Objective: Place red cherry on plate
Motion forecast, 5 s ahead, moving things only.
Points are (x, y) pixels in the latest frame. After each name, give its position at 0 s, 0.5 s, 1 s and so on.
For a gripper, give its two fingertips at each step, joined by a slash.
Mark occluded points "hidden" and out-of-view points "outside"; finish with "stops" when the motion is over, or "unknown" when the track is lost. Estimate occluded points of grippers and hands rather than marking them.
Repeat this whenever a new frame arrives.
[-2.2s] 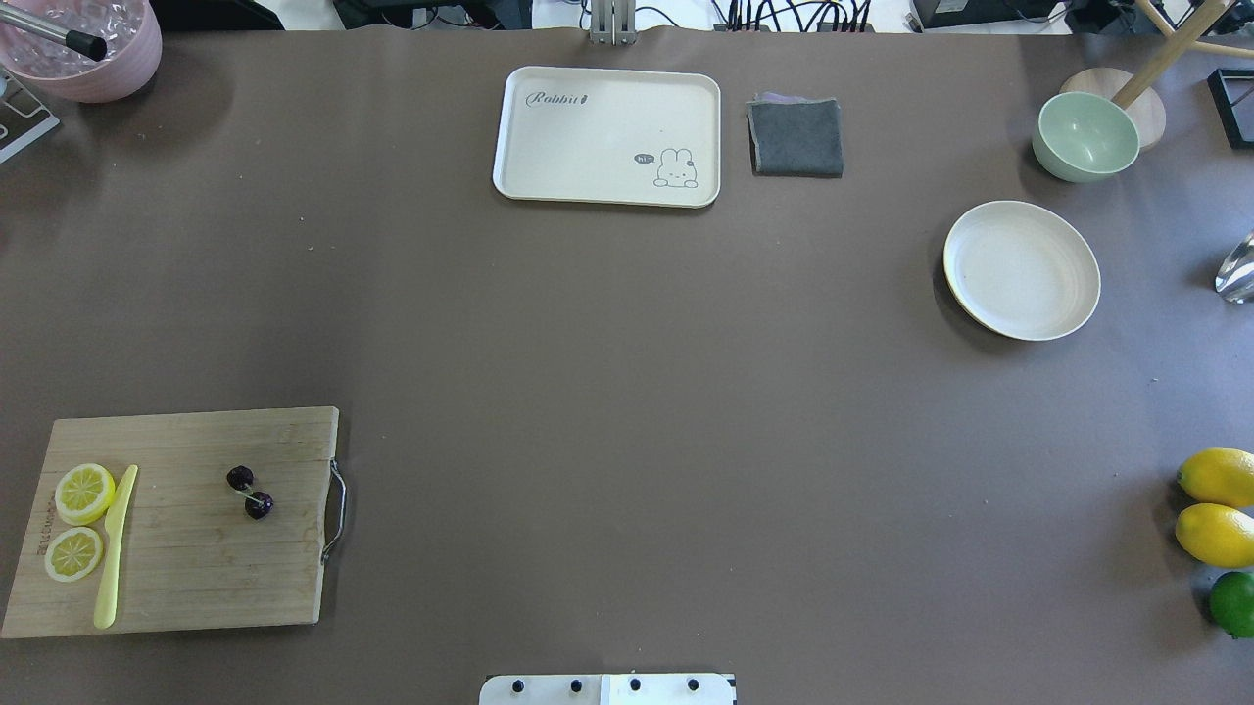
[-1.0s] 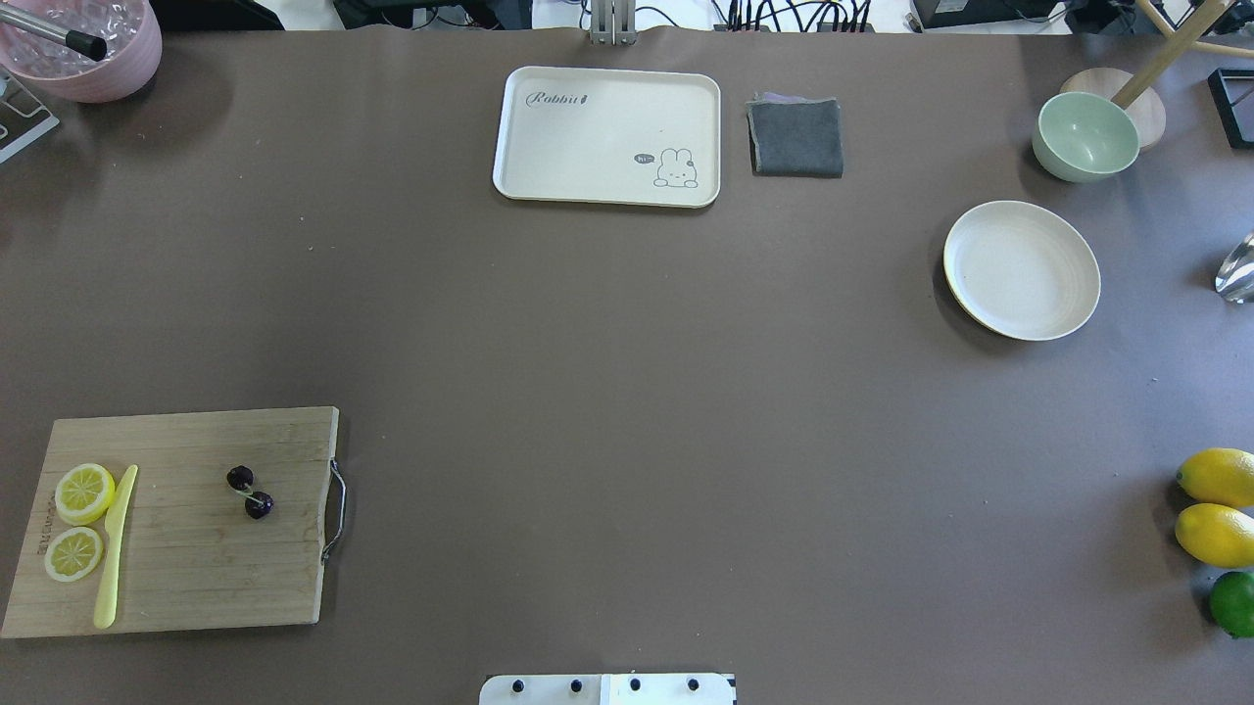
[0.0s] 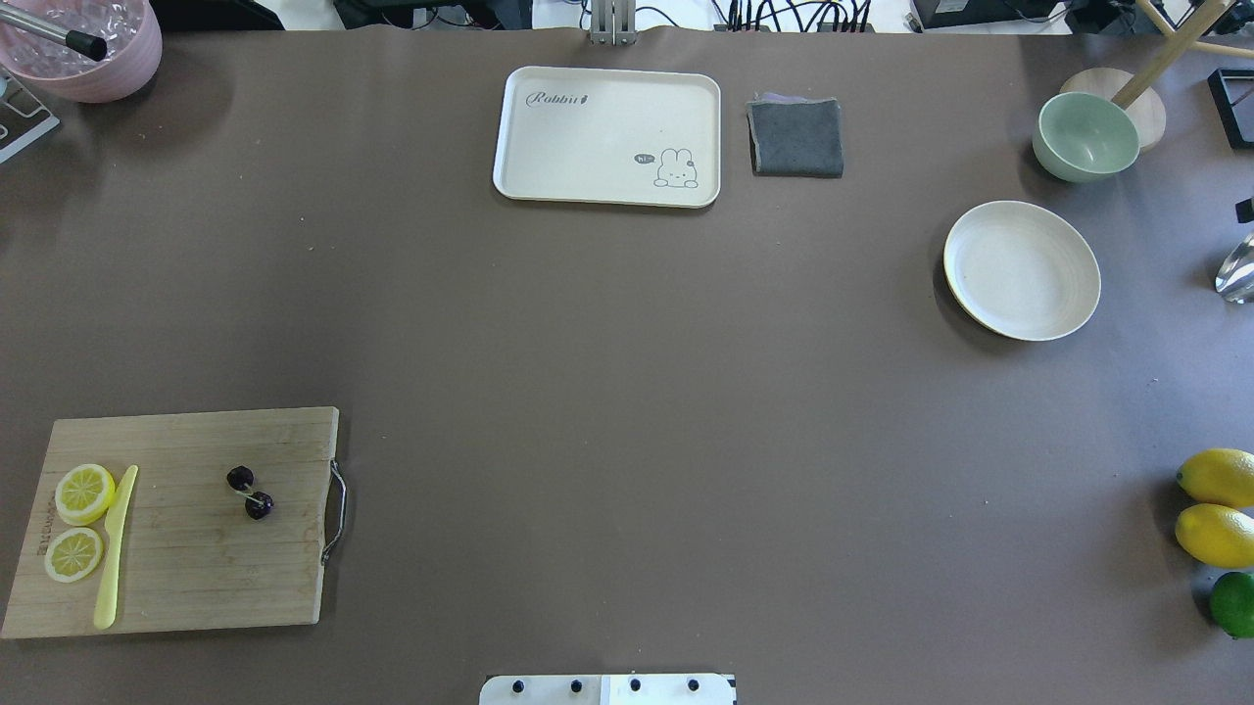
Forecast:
round cream plate: (1021, 270) (1021, 270) (1021, 270) (1001, 270) (909, 241) (776, 268) (633, 339) (588, 365) (586, 371) stops
robot's left gripper: outside outside outside outside outside outside outside outside outside outside/(39, 248) (137, 409)/(215, 405)
robot's right gripper: (1245, 213)/outside (1128, 252)/(1189, 258) (1085, 272)/(1122, 279) (1078, 282)/(1080, 283) (1013, 253)/(1016, 254) (829, 278)/(831, 279) (682, 369)/(685, 370) (659, 396)/(675, 403) (685, 306)/(749, 333) (927, 191)/(1005, 210) (1252, 168)/outside

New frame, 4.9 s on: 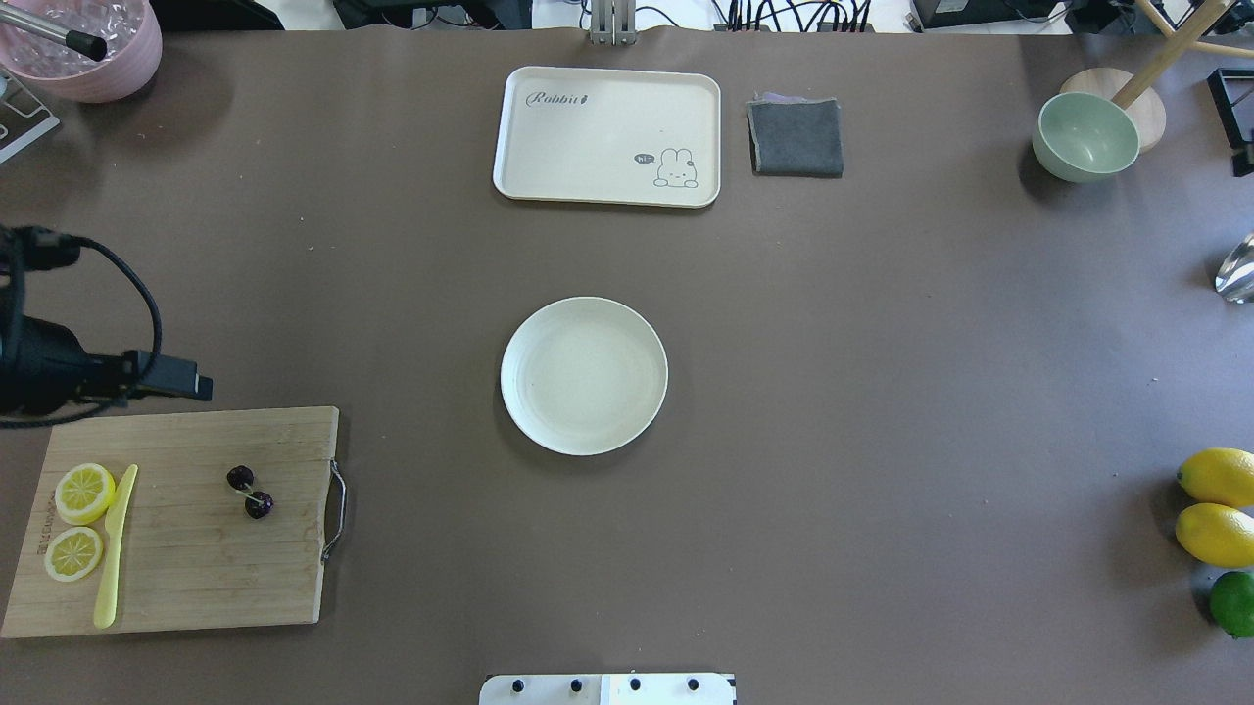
pair of dark red cherries: (249, 492) (249, 492) (249, 492) (249, 492) (251, 490) (267, 480) (370, 430) (448, 396) (514, 386) (553, 382) (551, 382)
robot's left gripper: (131, 393)/(208, 388) (176, 470)/(251, 473) (228, 475)/(269, 477) (236, 479)/(275, 481) (243, 493)/(276, 496) (255, 490)/(257, 490) (317, 450)/(319, 450) (482, 397)/(483, 397) (543, 383)/(557, 381) (482, 365)/(550, 359) (234, 239)/(322, 259)
robot's right gripper: (1218, 168)/outside outside outside outside outside outside outside outside outside outside outside

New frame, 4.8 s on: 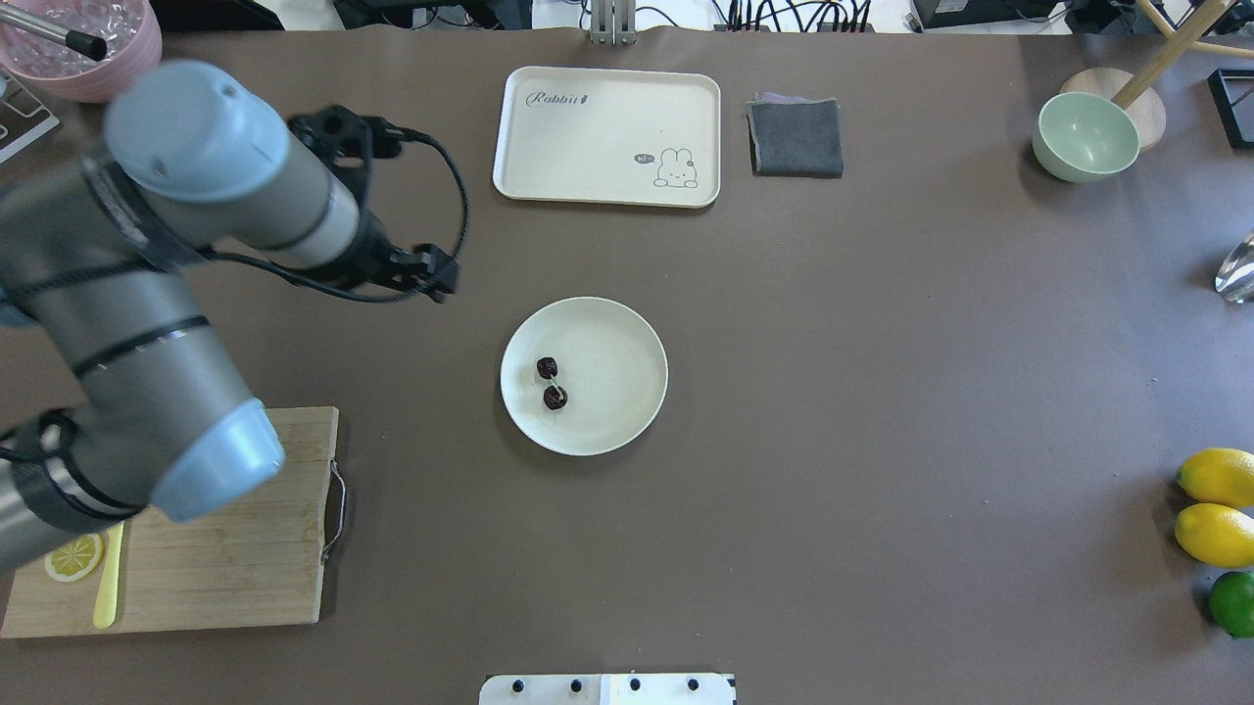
robot's left gripper: (359, 293)/(442, 298) (20, 222)/(109, 254) outside outside outside outside outside stops

